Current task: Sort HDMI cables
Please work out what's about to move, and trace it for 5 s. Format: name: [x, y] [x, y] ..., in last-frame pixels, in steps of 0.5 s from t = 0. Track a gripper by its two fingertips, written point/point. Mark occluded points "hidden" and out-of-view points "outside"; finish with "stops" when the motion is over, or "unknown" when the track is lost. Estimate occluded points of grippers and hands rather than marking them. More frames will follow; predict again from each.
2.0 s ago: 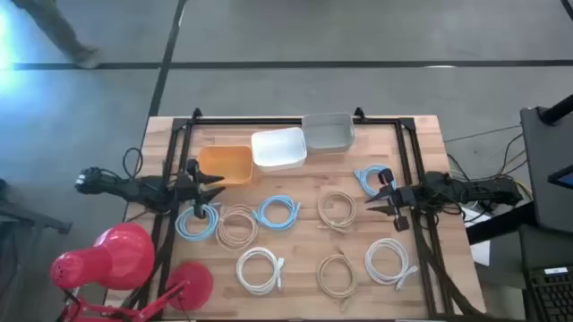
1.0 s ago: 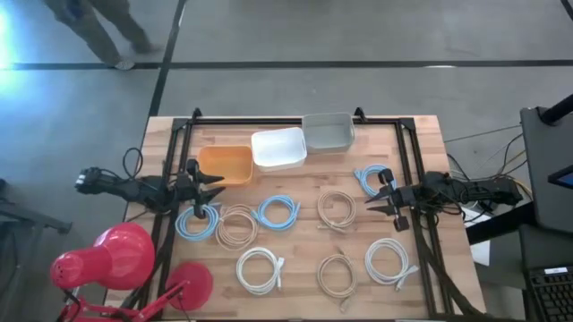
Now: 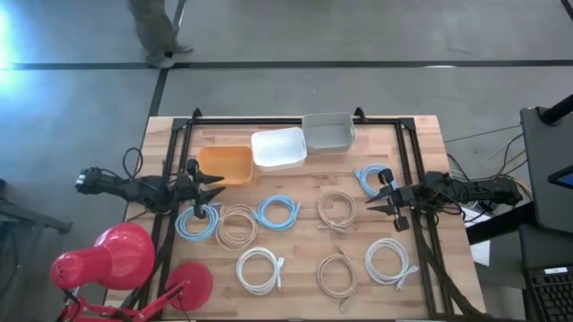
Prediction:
blue coiled cable: [197, 222] [197, 222] [197, 222] [197, 222] [197, 222] [197, 222] [197, 222] [197, 222] [198, 222] [202, 221] [216, 202]
robot's left gripper: [223, 179]/[225, 188] [223, 179]/[225, 188] [223, 179]/[225, 188] [223, 179]/[225, 188] [223, 179]/[225, 187] [223, 178]/[224, 186] [215, 173]/[217, 182] [208, 190]/[211, 201] [205, 201]/[208, 211] [209, 207]/[211, 213] [216, 190]/[217, 192]
robot's right gripper: [367, 209]/[365, 204] [367, 209]/[365, 204] [367, 209]/[365, 204] [367, 209]/[365, 204] [367, 208]/[366, 203] [377, 198]/[376, 192] [361, 186]/[361, 175] [335, 192]/[335, 179] [322, 197]/[322, 184] stops

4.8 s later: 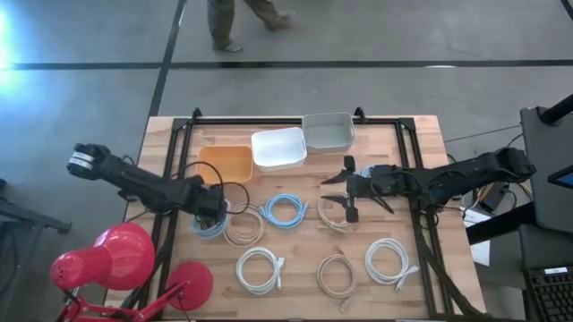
blue coiled cable: [210, 219] [224, 175] [224, 157] [223, 157] stops
blue coiled cable: [285, 211] [285, 211] [285, 211] [285, 211] [285, 211] [285, 211] [285, 211] [285, 211] [284, 211] [284, 210] [275, 193]
robot's left gripper: [212, 204]/[213, 205] [220, 156]/[222, 158] [217, 141]/[219, 142] [214, 145]/[218, 148] [213, 138]/[220, 145] [213, 146]/[220, 153] [216, 145]/[223, 152] [273, 175]/[276, 185] [280, 188]/[283, 198] [279, 194]/[281, 201] [285, 188]/[285, 189]

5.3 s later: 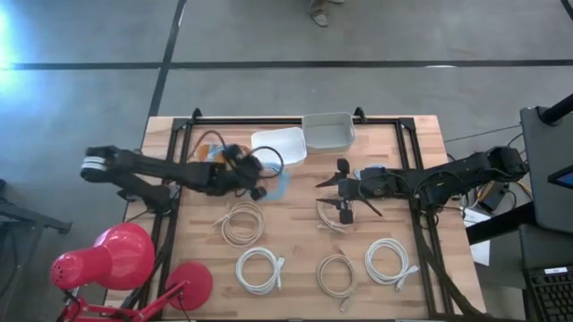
blue coiled cable: [269, 182] [233, 157] [228, 160] stops
blue coiled cable: [376, 182] [376, 182] [376, 182] [376, 182] [376, 182] [376, 182] [376, 182] [375, 181] [362, 177] [326, 171] [297, 172]
robot's left gripper: [261, 162]/[261, 164] [220, 143]/[221, 144] [216, 147]/[217, 148] [219, 146]/[225, 150] [227, 140]/[236, 147] [231, 142]/[239, 149] [232, 143]/[240, 149] [232, 142]/[240, 149] [252, 154]/[258, 161] [268, 158]/[274, 165] [269, 162]/[274, 169]
robot's right gripper: [317, 199]/[316, 187] [317, 199]/[316, 187] [317, 199]/[316, 187] [316, 196]/[316, 184] [321, 189]/[323, 178] [351, 187]/[358, 180] [364, 191]/[372, 186] [364, 193]/[371, 189] [352, 187]/[353, 186] [326, 193]/[326, 191] [295, 191]/[295, 190]

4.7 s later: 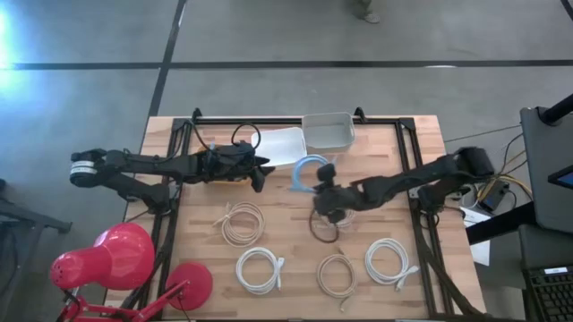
blue coiled cable: [312, 173] [287, 172] [282, 171] [280, 174] [246, 152] [226, 161] stops
robot's left gripper: [269, 159]/[274, 166] [267, 165]/[272, 171] [267, 166]/[271, 172] [269, 167]/[269, 168] [231, 149]/[232, 150] [212, 159]/[213, 159] [206, 162]/[208, 163] [201, 153]/[209, 158] [201, 139]/[211, 143] [212, 145]/[220, 150] [214, 145]/[222, 151]
robot's right gripper: [314, 191]/[313, 189] [292, 186]/[291, 185] [288, 186]/[287, 184] [288, 188]/[286, 181] [291, 189]/[290, 181] [291, 188]/[290, 181] [291, 188]/[290, 182] [291, 186]/[290, 180] [290, 189]/[289, 182] [308, 192]/[307, 186] [337, 193]/[336, 186]

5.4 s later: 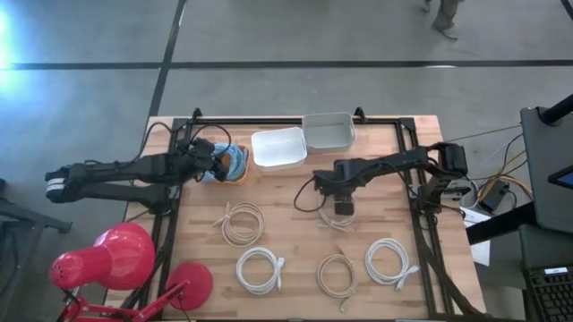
beige coiled cable: [337, 210] [338, 209] [324, 197] [303, 166] [284, 150] [277, 139] [279, 129] [283, 125] [285, 129] stops
robot's left gripper: [214, 147]/[222, 152] [216, 147]/[223, 152] [216, 147]/[223, 152] [216, 147]/[223, 152] [216, 147]/[224, 152] [216, 148]/[223, 153] [216, 148]/[223, 153] [218, 149]/[226, 154] [222, 151]/[229, 156] [244, 178]/[247, 185] [254, 194]/[255, 204]
robot's right gripper: [339, 194]/[339, 188] [338, 192]/[338, 189] [323, 183]/[323, 181] [300, 152]/[300, 150] [279, 128]/[280, 126] [285, 123]/[287, 121] [286, 112]/[287, 110] [289, 115]/[291, 113] [289, 117]/[292, 112] [283, 120]/[287, 115] [299, 134]/[302, 128]

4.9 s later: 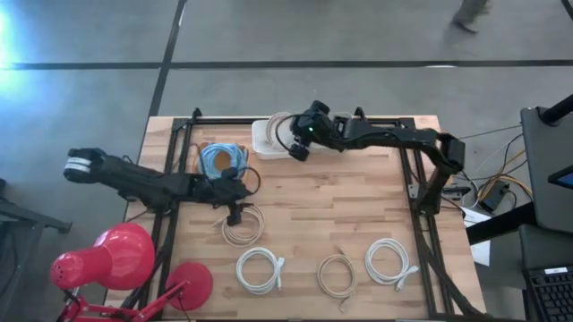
beige coiled cable: [243, 224] [243, 224] [243, 224] [248, 217] [264, 196] [276, 151] [283, 133] stops
robot's left gripper: [254, 193]/[255, 202] [250, 202]/[250, 211] [247, 205]/[248, 214] [249, 204]/[250, 210] [269, 181]/[269, 181] [261, 125]/[262, 125] [275, 119]/[275, 119] [277, 116]/[278, 118] [267, 115]/[272, 121] [270, 119]/[277, 130] [275, 161]/[278, 175]
robot's right gripper: [294, 130]/[298, 123] [312, 160]/[314, 155] [325, 174]/[327, 169] [324, 172]/[325, 167] [323, 172]/[325, 167] [323, 172]/[324, 167] [321, 168]/[322, 163] [321, 168]/[322, 163] [322, 169]/[323, 165] [322, 183]/[322, 178] [322, 191]/[322, 187]

